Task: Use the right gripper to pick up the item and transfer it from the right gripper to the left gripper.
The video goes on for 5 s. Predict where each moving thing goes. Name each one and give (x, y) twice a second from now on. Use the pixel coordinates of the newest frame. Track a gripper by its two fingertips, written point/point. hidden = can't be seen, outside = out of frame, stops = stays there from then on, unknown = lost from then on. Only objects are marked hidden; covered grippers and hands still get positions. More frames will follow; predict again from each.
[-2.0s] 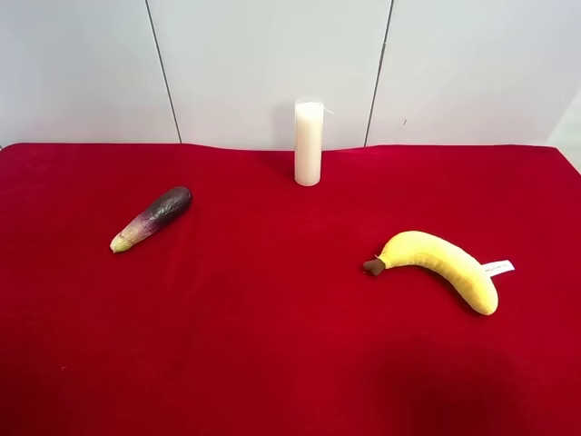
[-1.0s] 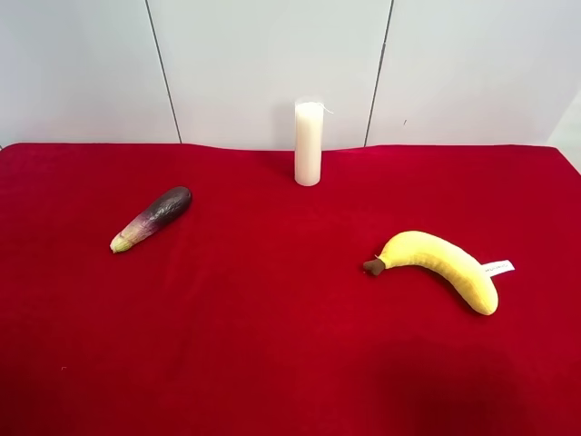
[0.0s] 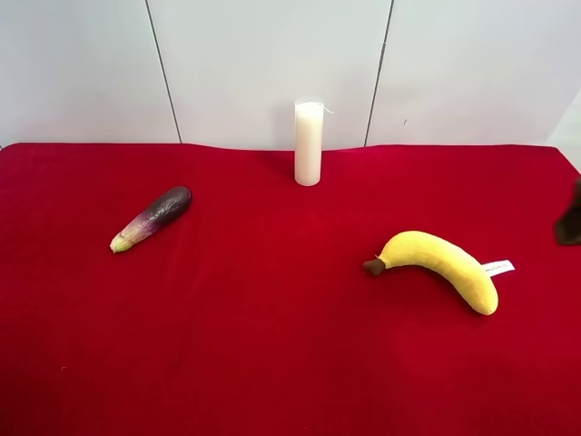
yellow plush banana: (439, 261) (439, 261) (439, 261) (443, 241) (448, 222) (386, 206) (288, 168) (259, 165) (259, 166) (264, 171) (270, 174)
left gripper: outside outside outside outside outside outside outside (125, 248)/(67, 141) (219, 222)/(185, 131) (245, 215)/(222, 163) (244, 201)/(227, 169)
right gripper: (558, 243)/(579, 227) (476, 282)/(551, 269) (450, 303)/(515, 288) (466, 283)/(508, 267) (482, 263)/(502, 246) (435, 245)/(451, 230) (348, 210)/(365, 192) (321, 213)/(340, 193) (322, 213)/(340, 194) (323, 219)/(344, 193) (322, 244)/(355, 189)

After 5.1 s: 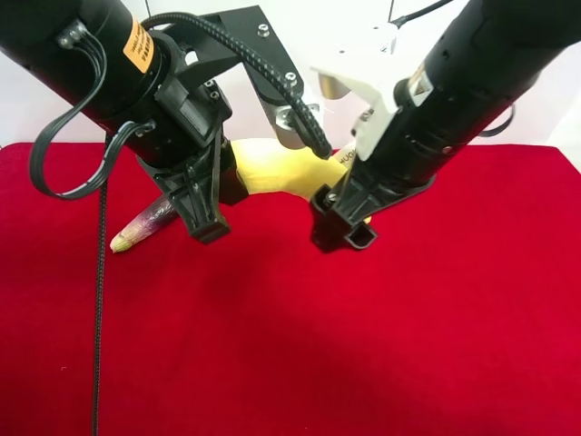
yellow plush banana: (271, 175) (288, 185) (305, 195) (316, 202) (309, 202) (306, 204) (284, 214) (262, 223) (236, 253) (226, 265) (228, 268)
left gripper: (243, 197)/(229, 171) (261, 208)/(247, 183) (278, 220)/(266, 195) (291, 228)/(279, 205) (285, 224)/(274, 202) (282, 227)/(272, 205) (259, 238)/(251, 218) (235, 249)/(229, 230) (218, 279)/(208, 255) (230, 284)/(200, 243) (204, 223)/(161, 178)

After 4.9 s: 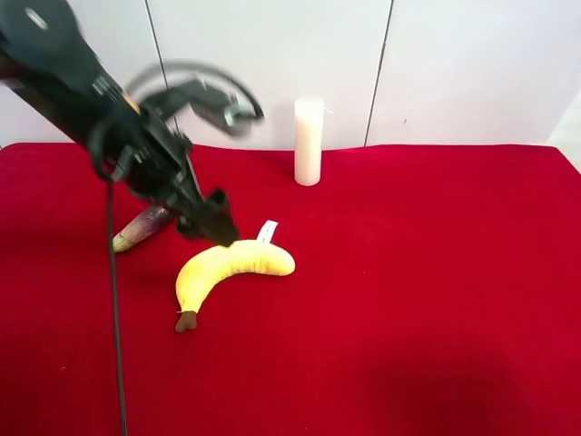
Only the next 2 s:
left gripper: (231, 244)/(197, 202) (139, 174)/(77, 123) outside outside outside

